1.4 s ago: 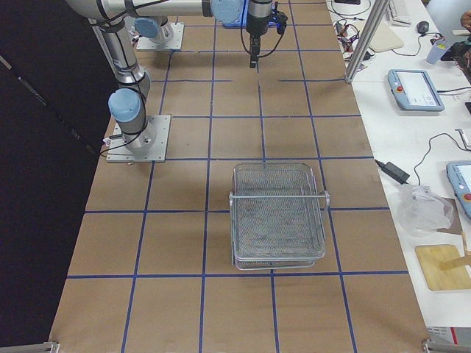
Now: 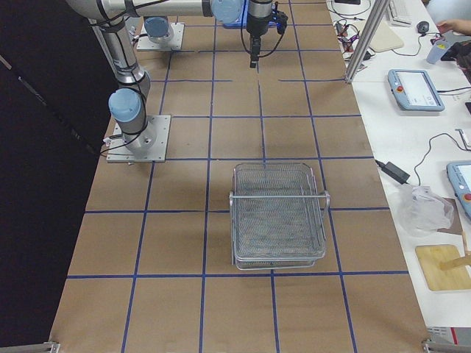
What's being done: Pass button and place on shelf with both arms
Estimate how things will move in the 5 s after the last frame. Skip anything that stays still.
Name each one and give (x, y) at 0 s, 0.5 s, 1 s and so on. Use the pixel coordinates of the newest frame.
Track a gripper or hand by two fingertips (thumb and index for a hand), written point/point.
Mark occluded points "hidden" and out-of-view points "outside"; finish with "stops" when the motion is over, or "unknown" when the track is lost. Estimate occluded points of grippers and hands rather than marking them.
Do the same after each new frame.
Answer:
robot's left gripper: outside outside (266, 1)/(255, 6) (263, 12)/(250, 14) (259, 14)/(247, 16) (256, 17)/(246, 18) (255, 17)/(249, 18) (257, 14)/(251, 14) (259, 17)/(252, 16) (258, 33)/(250, 31) (254, 42)/(246, 40)

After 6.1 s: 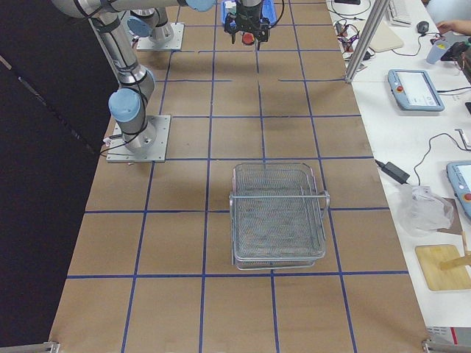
red push button: (248, 38) (246, 38) (245, 37) (243, 36) (241, 36) (240, 35) (240, 34) (240, 34) (241, 33) (243, 48) (249, 72)
robot's left gripper: (252, 45)/(243, 43) (251, 44)/(242, 42) (249, 44)/(240, 41) (248, 42)/(238, 40) (246, 42)/(237, 39) (245, 43)/(235, 41) (245, 42)/(235, 40) (244, 41)/(235, 39) (248, 39)/(231, 35) (252, 36)/(231, 31) (252, 38)/(232, 35)
robot's right gripper: (235, 42)/(258, 49) (236, 35)/(259, 36) (235, 32)/(258, 31) (230, 34)/(253, 33) (229, 35)/(251, 35) (229, 34)/(252, 34) (232, 34)/(249, 34) (236, 34)/(246, 34) (236, 34)/(247, 34) (237, 40)/(247, 40) (244, 73)/(254, 74)

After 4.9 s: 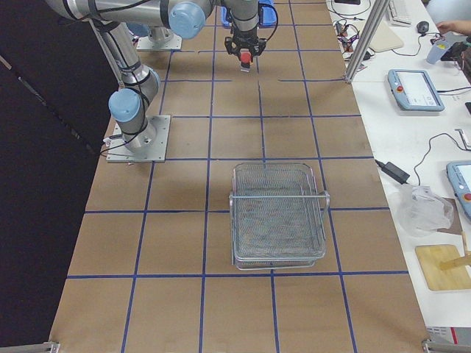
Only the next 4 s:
red push button: (245, 60) (261, 107) (275, 151) (276, 165) (276, 178) (265, 181) stops
person's hand: (442, 32)/(436, 25) (442, 33)/(436, 25) (442, 33)/(437, 26) (445, 37)/(439, 32) (447, 41)/(440, 38) outside outside outside (444, 38)/(439, 34)
robot's left gripper: (253, 38)/(233, 35) (248, 30)/(230, 29) (245, 12)/(232, 16) outside/(239, 7) outside/(244, 1) stops
robot's right gripper: (242, 62)/(252, 63) (254, 110)/(265, 111) (270, 153)/(281, 155) (271, 173)/(282, 176) (266, 169)/(283, 174) (258, 132)/(281, 142) (253, 80)/(269, 92) (254, 54)/(261, 68) (256, 48)/(257, 63)

